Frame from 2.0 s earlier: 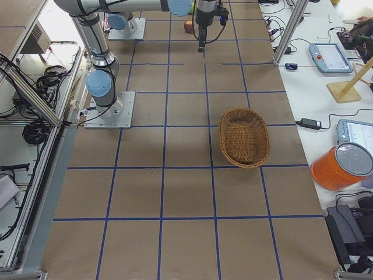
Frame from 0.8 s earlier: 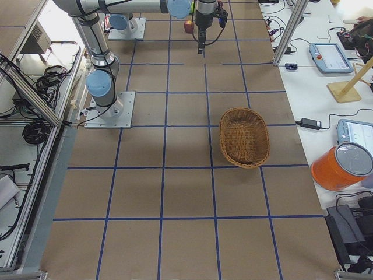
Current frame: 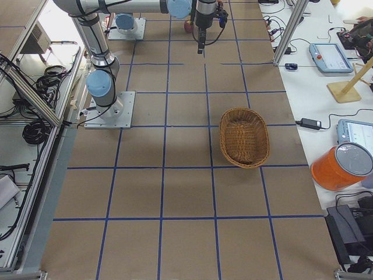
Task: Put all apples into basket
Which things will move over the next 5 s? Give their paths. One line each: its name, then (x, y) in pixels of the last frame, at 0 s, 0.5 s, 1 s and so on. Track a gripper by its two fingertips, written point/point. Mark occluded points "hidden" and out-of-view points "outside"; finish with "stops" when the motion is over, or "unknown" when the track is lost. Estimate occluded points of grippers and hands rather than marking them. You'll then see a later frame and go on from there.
red-yellow apple: (189, 27) (189, 26) (191, 30) (198, 44) (202, 55) (203, 61) stops
robot's left gripper: (194, 17)/(193, 23) (190, 22)/(189, 29) (192, 22)/(192, 28) (199, 35)/(203, 40) (200, 53)/(204, 58) (206, 50)/(210, 56) (210, 22)/(212, 29) outside/(205, 1) outside (190, 2)/(188, 7) (191, 5)/(189, 11)
robot's right gripper: (200, 42)/(200, 53) (200, 42)/(200, 53) (200, 42)/(200, 53) (200, 42)/(200, 53) (200, 42)/(200, 53) (200, 42)/(200, 53) (200, 43)/(200, 54) (202, 47)/(200, 58) (204, 42)/(203, 53) (205, 45)/(203, 56) (205, 52)/(203, 62)

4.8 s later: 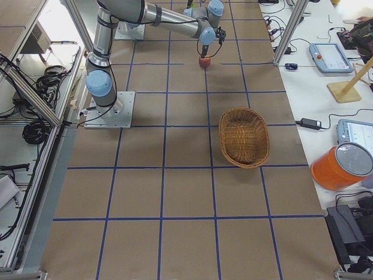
red-yellow apple: (205, 61) (207, 61) (209, 60) (213, 63) (227, 81) (233, 116) (238, 139) (239, 144) (241, 149) stops
green apple: (194, 8) (198, 11) (202, 14) (205, 16) hidden hidden (205, 62) stops
robot's left gripper: (190, 5)/(188, 10) (192, 5)/(190, 10) (200, 3)/(199, 9) (204, 20)/(207, 26) (205, 51)/(208, 57) (202, 56)/(205, 63) (207, 39)/(211, 45) (218, 6)/(220, 12) outside/(223, 1) outside/(221, 4) outside/(219, 7)
robot's right gripper: (204, 48)/(202, 59) (206, 56)/(205, 65) (206, 58)/(205, 66) (216, 58)/(213, 67) (231, 78)/(228, 88) (237, 112)/(237, 124) (241, 139)/(243, 151) (244, 142)/(246, 157) (242, 119)/(245, 134) (229, 70)/(232, 83) (212, 49)/(214, 60)

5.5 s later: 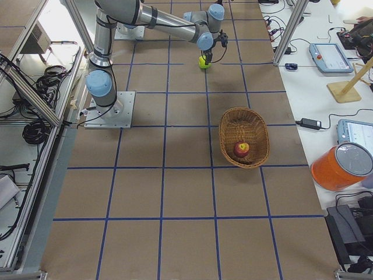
green apple: (205, 62) (205, 62) (205, 62) (212, 67) (227, 77) (238, 88) (238, 105) (238, 121) (238, 135) stops
dark red apple: hidden hidden hidden (206, 9) hidden hidden hidden hidden (201, 61) stops
robot's left gripper: (220, 3)/(218, 9) (219, 1)/(218, 7) outside/(212, 5) (204, 12)/(206, 19) (204, 36)/(206, 43) (200, 52)/(201, 60) (202, 44)/(203, 52) (197, 18)/(198, 25) outside outside outside
robot's right gripper: (204, 53)/(205, 64) (202, 53)/(204, 64) (203, 57)/(205, 68) (205, 60)/(206, 70) (224, 67)/(224, 76) (239, 97)/(240, 108) (240, 123)/(240, 135) (238, 127)/(239, 140) (236, 102)/(237, 116) (221, 61)/(222, 73) (209, 49)/(207, 60)

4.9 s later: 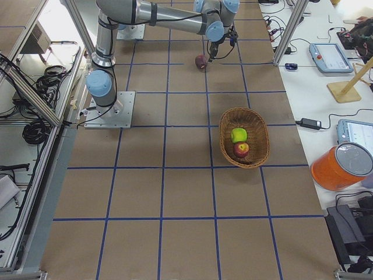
dark red apple: (201, 61) (201, 61) (201, 61) (201, 61) (201, 61) (201, 61) (205, 64) (217, 71) (228, 78) (232, 90) (234, 104)
robot's right gripper: (210, 50)/(209, 60) (206, 50)/(203, 60) (206, 51)/(203, 61) (204, 53)/(201, 63) (201, 52)/(198, 62) (200, 53)/(197, 63) (203, 55)/(200, 64) (209, 50)/(206, 59) (227, 68)/(224, 77) (235, 99)/(233, 110) (237, 108)/(235, 119)

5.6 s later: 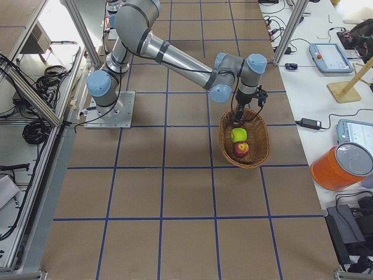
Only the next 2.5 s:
robot's right gripper: (238, 110)/(236, 122) (229, 87)/(227, 99) (211, 53)/(210, 64) (197, 46)/(197, 57) (192, 43)/(192, 56) (192, 43)/(191, 55)

